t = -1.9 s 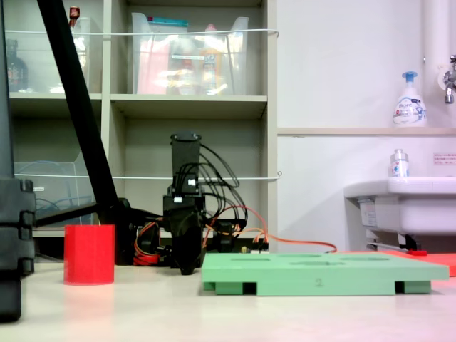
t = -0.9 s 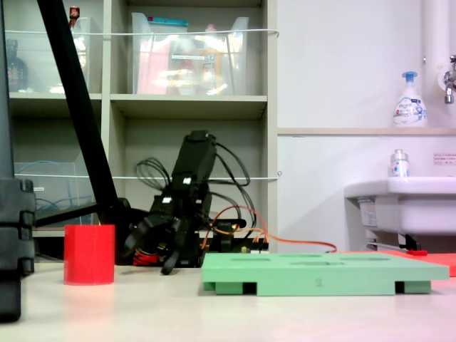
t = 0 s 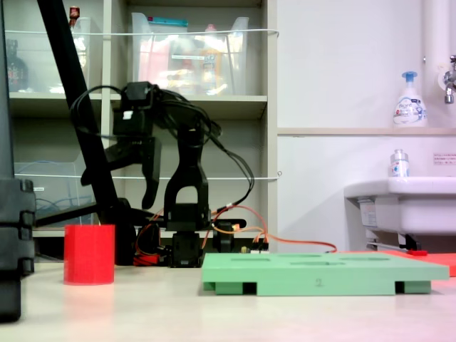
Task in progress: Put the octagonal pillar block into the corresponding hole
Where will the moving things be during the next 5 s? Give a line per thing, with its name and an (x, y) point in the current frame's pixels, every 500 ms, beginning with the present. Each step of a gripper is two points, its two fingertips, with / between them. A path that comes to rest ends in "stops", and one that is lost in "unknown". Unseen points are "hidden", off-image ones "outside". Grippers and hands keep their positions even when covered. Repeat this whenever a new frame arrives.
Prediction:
red octagonal pillar block: (89, 254) (89, 254) (89, 254) (89, 254) (89, 254) (90, 254) (90, 254) (92, 254) (95, 252) (112, 244) (182, 224)
black robot gripper: (84, 183)/(146, 207) (57, 199)/(135, 228) (41, 225)/(127, 251) (42, 229)/(129, 256) (52, 235)/(128, 259) (49, 230)/(130, 251) (50, 230)/(130, 251) (54, 236)/(125, 254) (63, 237)/(126, 250) (87, 230)/(144, 240) (157, 214)/(212, 215)

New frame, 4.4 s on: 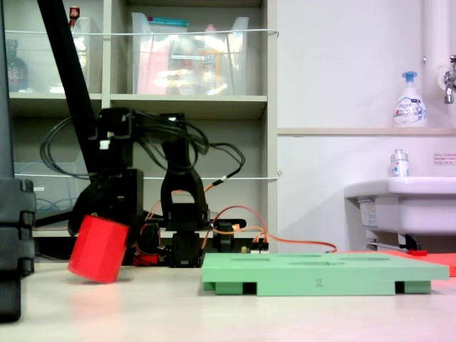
red octagonal pillar block: (98, 249) (168, 228) (238, 207) (298, 194) (324, 210) (345, 219) (350, 225) (360, 232) (361, 231) (361, 224) (357, 212)
black robot gripper: (73, 234)/(130, 245) (143, 217)/(199, 220) (213, 201)/(267, 195) (273, 192)/(325, 178) (297, 211)/(349, 191) (317, 222)/(369, 199) (321, 228)/(374, 206) (331, 237)/(384, 214) (332, 235)/(385, 215) (331, 226)/(384, 206) (327, 212)/(378, 194)

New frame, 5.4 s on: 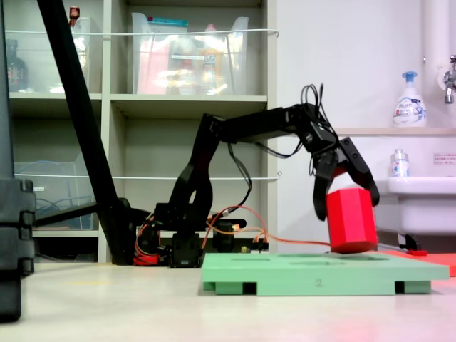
red octagonal pillar block: (352, 220) (356, 223) (359, 227) (357, 225) (354, 213) (353, 222) (357, 231) (363, 240) (363, 254) stops
black robot gripper: (323, 219)/(375, 204) (326, 219)/(379, 204) (329, 220)/(383, 204) (326, 216)/(381, 200) (323, 205)/(377, 187) (323, 213)/(378, 198) (328, 220)/(383, 207) (335, 228)/(389, 216) (332, 230)/(381, 219) (305, 163)/(332, 156) (279, 95)/(283, 93)

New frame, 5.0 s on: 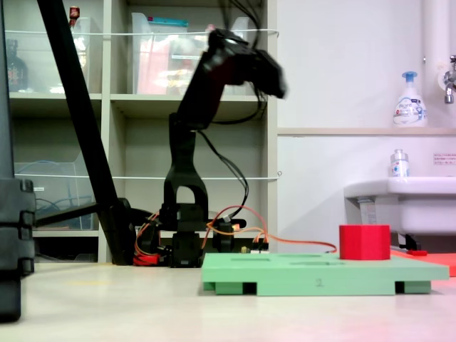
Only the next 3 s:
black robot gripper: (279, 95)/(283, 93) (212, 196)/(216, 194) (197, 235)/(201, 234) (194, 259)/(198, 258) (192, 273)/(195, 273) (189, 273)/(192, 273) (186, 273)/(189, 273)

